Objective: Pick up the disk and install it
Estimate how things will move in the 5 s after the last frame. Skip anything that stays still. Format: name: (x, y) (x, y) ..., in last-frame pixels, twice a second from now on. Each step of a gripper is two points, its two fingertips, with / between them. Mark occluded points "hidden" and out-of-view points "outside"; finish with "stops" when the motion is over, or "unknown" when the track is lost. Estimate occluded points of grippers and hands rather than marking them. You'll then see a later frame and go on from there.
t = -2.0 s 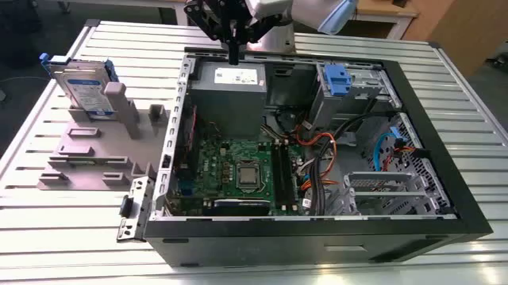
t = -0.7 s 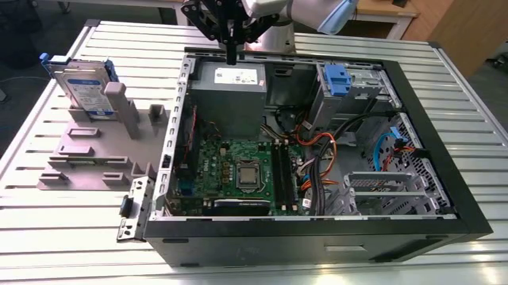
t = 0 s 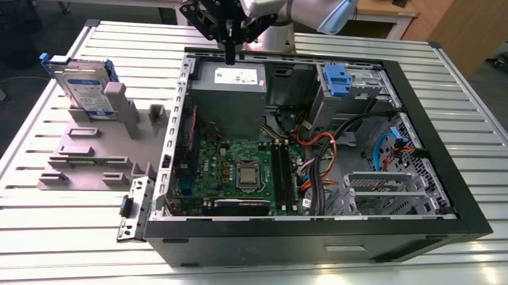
gripper: (233, 62)/(232, 62) (230, 62)/(230, 62) (228, 62)/(228, 62) (227, 62)/(227, 61) (227, 61)/(226, 61) (226, 61)/(226, 61) (225, 61)/(225, 61) stops

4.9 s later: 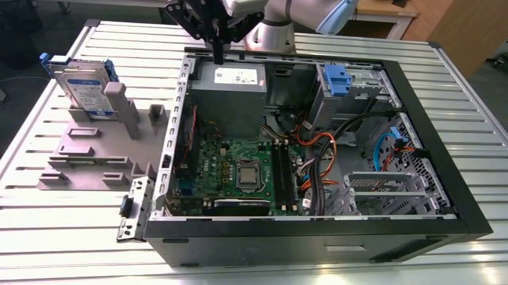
gripper: (222, 61)/(221, 61) (220, 62)/(219, 62) (219, 62)/(218, 62) (218, 62)/(217, 62) (216, 62)/(216, 62) (214, 61)/(214, 61) (212, 61)/(212, 61) (211, 61)/(211, 61) (210, 61)/(210, 61) (204, 61)/(204, 61) (204, 61)/(203, 61)

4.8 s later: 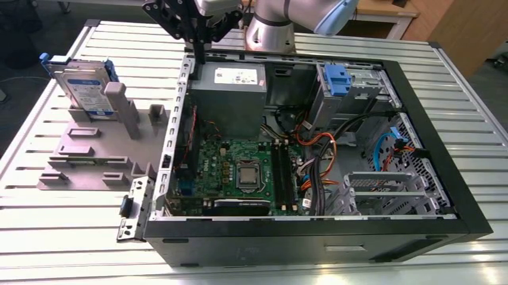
gripper: (204, 61)/(204, 61) (203, 61)/(203, 61) (203, 61)/(202, 61) (202, 61)/(202, 61) (202, 61)/(202, 61) (201, 61)/(200, 61) (198, 61)/(197, 61) stops

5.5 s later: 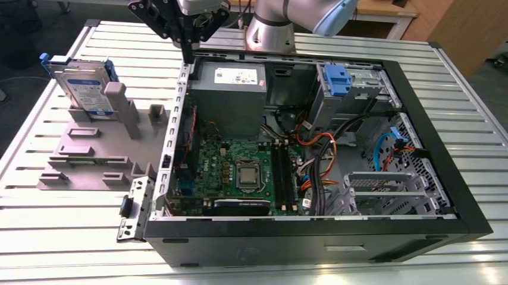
gripper: (193, 61)/(193, 61) (193, 61)/(192, 61) (193, 61)/(192, 61) (190, 60)/(190, 60) (189, 60)/(188, 60) (188, 61)/(188, 61) (187, 61)/(187, 61) (186, 61)/(186, 61) (184, 61)/(184, 61) (180, 60)/(180, 60) (178, 60)/(177, 60)

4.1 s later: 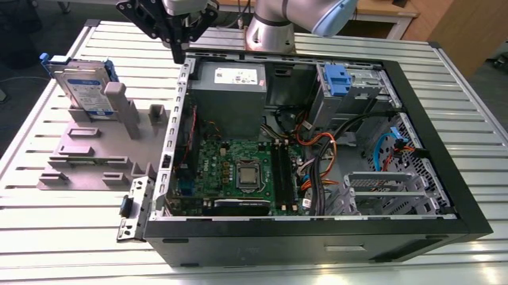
gripper: (183, 61)/(183, 61) (180, 60)/(179, 60) (177, 60)/(177, 60) (175, 61)/(175, 61) (173, 61)/(173, 61) (172, 61)/(172, 61) (171, 61)/(170, 61) stops

